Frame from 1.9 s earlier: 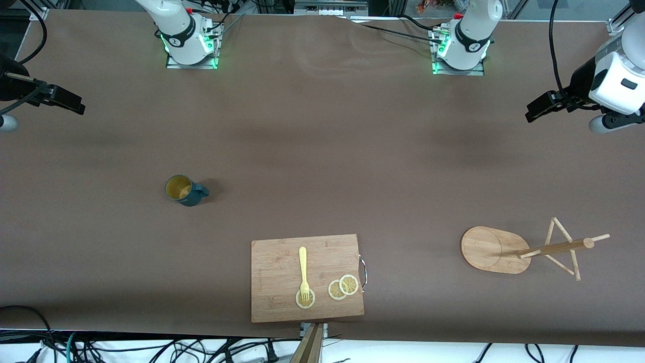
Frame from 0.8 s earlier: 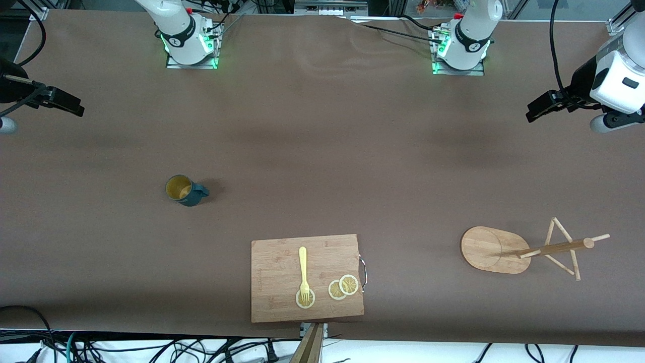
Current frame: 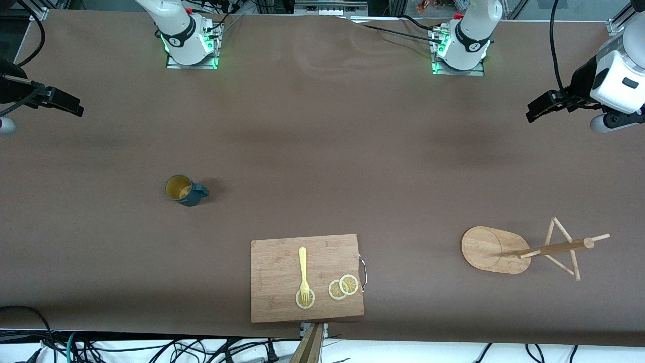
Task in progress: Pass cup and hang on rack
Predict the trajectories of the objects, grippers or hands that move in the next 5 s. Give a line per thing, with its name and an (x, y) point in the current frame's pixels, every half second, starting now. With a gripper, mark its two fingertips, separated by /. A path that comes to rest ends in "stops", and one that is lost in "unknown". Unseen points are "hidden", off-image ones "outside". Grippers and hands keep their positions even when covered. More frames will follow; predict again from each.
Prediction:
teal mug with yellow interior: (186, 191) (186, 191) (186, 191) (186, 191) (186, 191) (186, 191) (186, 191) (186, 191) (206, 194) (267, 189) (327, 175)
robot's right gripper: (39, 105)/(80, 112) (47, 112)/(87, 119) (65, 136)/(102, 142) (107, 172)/(139, 176) (131, 184)/(160, 187) (143, 185)/(170, 188) (150, 185)/(175, 188) (164, 187)/(171, 188) (176, 195)/(178, 195) (250, 187)/(252, 187) (317, 171)/(318, 171)

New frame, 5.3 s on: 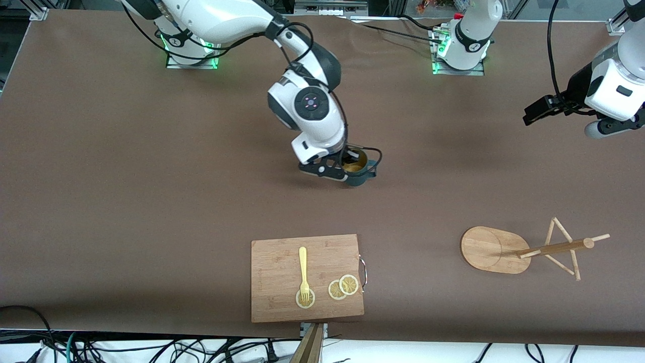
teal mug with yellow interior: (357, 167) (374, 159) (375, 157) stops
robot's left gripper: (526, 121)/(562, 111) (526, 124)/(561, 114) (523, 126)/(558, 116) (506, 124)/(538, 115) (501, 129)/(532, 126) (502, 138)/(526, 149) (485, 138)/(498, 159) (462, 134)/(467, 159) (429, 135)/(431, 161) (406, 148)/(407, 173) (390, 149)/(390, 175)
robot's right gripper: (340, 163)/(341, 163) (359, 153)/(360, 154) (362, 148)/(363, 149) (362, 145)/(364, 146) (354, 143)/(374, 150) (323, 146)/(353, 150) (263, 166)/(296, 165) (177, 181)/(214, 177) (61, 158)/(103, 155) outside/(43, 120) outside/(42, 110)

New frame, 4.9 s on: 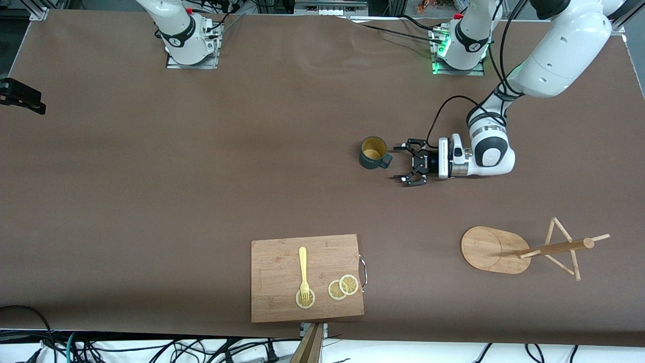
teal mug with yellow interior: (375, 153) (374, 153) (371, 153) (375, 154) (419, 165) (477, 163) (517, 165) (537, 179) (547, 197) (553, 211) (552, 217)
robot's left gripper: (394, 151)/(394, 176) (385, 147)/(385, 171) (381, 152)/(381, 162) (382, 154)/(382, 160) (428, 163)/(429, 169) (485, 155)/(485, 161) (528, 151)/(527, 156) (551, 163)/(548, 167) (560, 184)/(556, 185) (570, 199)/(565, 199) (565, 203)/(560, 203)

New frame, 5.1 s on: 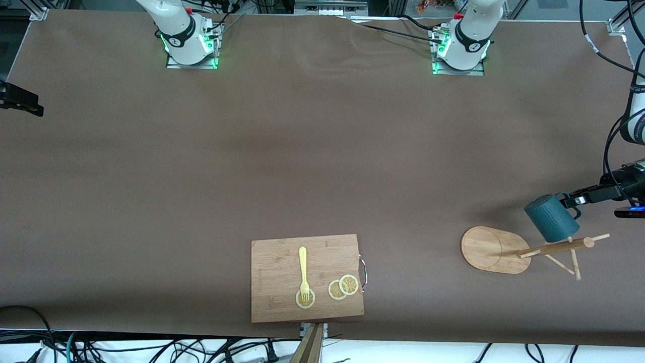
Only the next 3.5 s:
robot's left gripper: (565, 204)/(560, 204) (566, 208)/(560, 208) (569, 214)/(562, 213) (588, 217)/(568, 215) (597, 204)/(590, 204) (632, 179)/outside (619, 152)/outside (551, 143)/(590, 146)

